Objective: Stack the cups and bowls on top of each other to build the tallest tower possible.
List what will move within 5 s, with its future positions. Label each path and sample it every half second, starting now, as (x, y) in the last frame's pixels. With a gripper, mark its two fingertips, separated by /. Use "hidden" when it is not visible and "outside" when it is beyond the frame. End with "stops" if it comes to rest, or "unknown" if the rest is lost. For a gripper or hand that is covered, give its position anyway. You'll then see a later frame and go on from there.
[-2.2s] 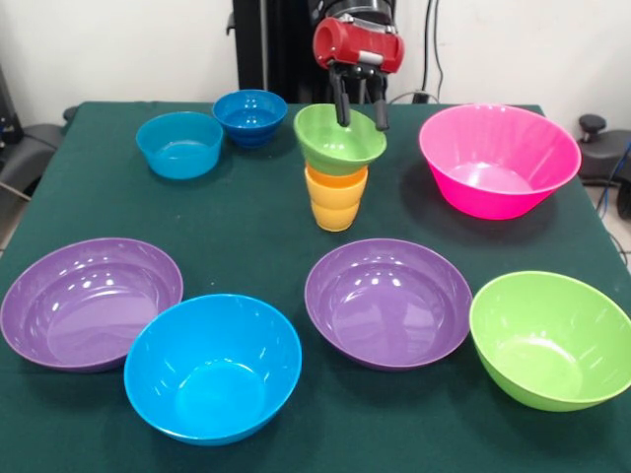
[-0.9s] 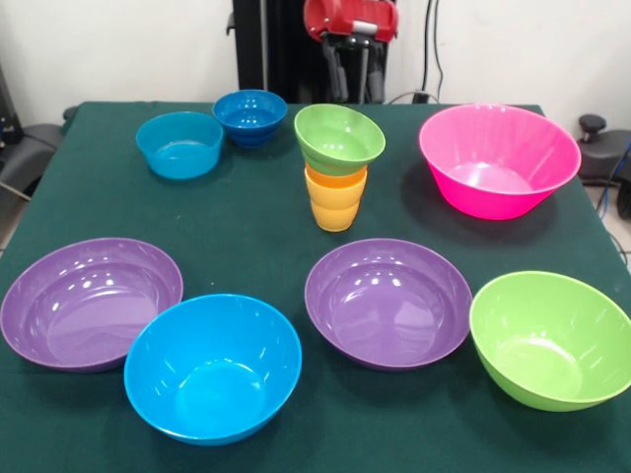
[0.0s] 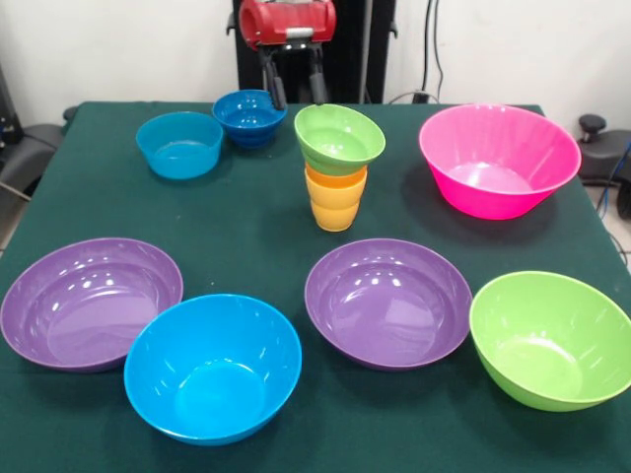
gripper: (320, 102)/(291, 106) (299, 117)/(268, 123) (255, 132)/(221, 139) (222, 135)/(188, 142) (241, 141)/(209, 149) (242, 142)/(212, 152) (230, 137)/(202, 147) (216, 137)/(188, 148) (197, 158)/(168, 171) (180, 182)/(150, 195) (167, 181)/(138, 196)

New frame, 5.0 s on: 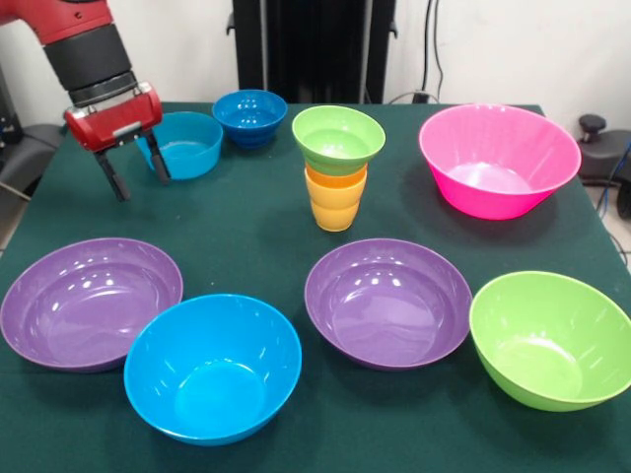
gripper: (168, 183)/(139, 197) (155, 167)/(127, 182) (142, 149)/(114, 163) (160, 130)/(134, 144) (177, 120)/(154, 135) (191, 131)/(169, 145) (195, 131)/(173, 146) (176, 125)/(153, 139) (174, 123)/(150, 137) (187, 130)/(163, 144) (199, 146)/(175, 161)

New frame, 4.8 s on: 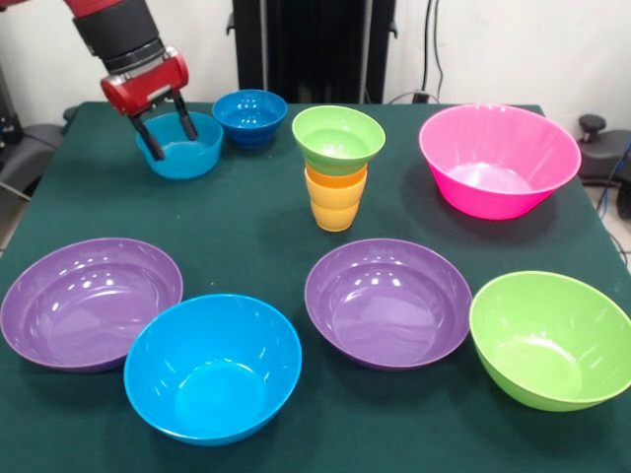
translucent light blue bowl: (179, 145) (183, 143) (187, 141) (188, 140) (190, 143) (193, 148) (194, 154) (188, 161) (183, 168) (178, 164) (168, 148)
gripper: (195, 140)/(171, 155) (202, 155)/(178, 171) (204, 173)/(180, 189) (201, 180)/(177, 195) (190, 184)/(180, 190) (177, 186)/(176, 186) (174, 183)/(174, 183) (162, 170)/(162, 170) (156, 165)/(156, 165) (154, 152)/(154, 152) (138, 131)/(138, 131)

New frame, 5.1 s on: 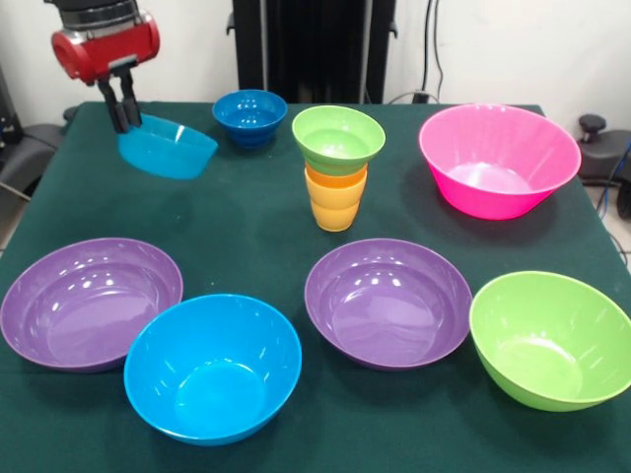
translucent light blue bowl: (166, 145) (161, 122) (179, 93) (203, 71) (232, 61) (257, 57) (271, 47) (284, 46) (309, 58) (335, 64) (355, 72)
gripper: (135, 127)/(135, 127) (130, 100)/(130, 100) (147, 76)/(147, 76) (169, 54)/(169, 54) (200, 47)/(200, 47) (228, 42)/(228, 42) (240, 33)/(240, 33) (255, 28)/(255, 28) (278, 42)/(278, 42) (315, 50)/(315, 50) (328, 54)/(328, 54)

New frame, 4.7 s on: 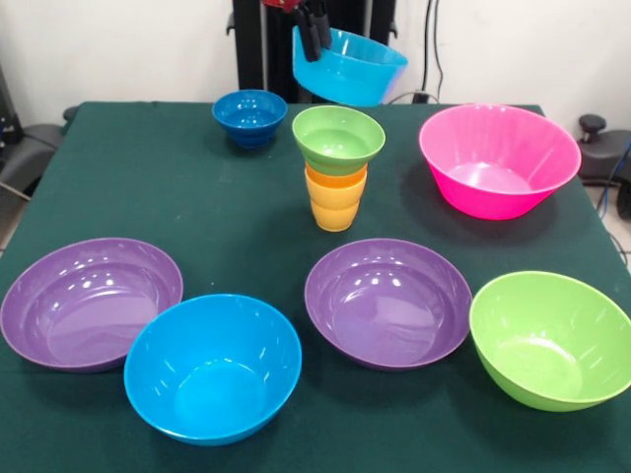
translucent light blue bowl: (348, 66) (361, 78) (369, 86) (371, 97) (367, 113) (364, 120) (351, 121) (340, 121) (334, 117) (338, 110) (341, 106)
gripper: (324, 51)/(324, 51) (335, 64)/(335, 64) (345, 79)/(345, 79) (342, 93)/(342, 93) (335, 113)/(335, 113) (333, 119)/(333, 119) (318, 120)/(318, 120) (304, 119)/(304, 119) (297, 117)/(297, 117) (305, 111)/(305, 111) (315, 104)/(315, 104)

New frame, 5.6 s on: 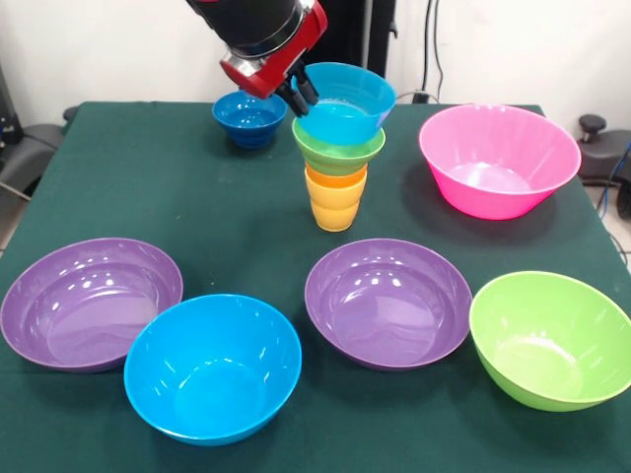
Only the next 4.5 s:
translucent light blue bowl: (342, 103) (345, 108) (348, 109) (349, 109) (348, 109) (348, 109) (346, 110) (346, 113) stops
gripper: (312, 106)/(312, 106) (315, 114)/(315, 114) (320, 117)/(320, 117) (317, 117)/(317, 117) (317, 117)/(317, 117) (314, 117)/(314, 117) (313, 117)/(313, 117) (313, 123)/(313, 123) stops

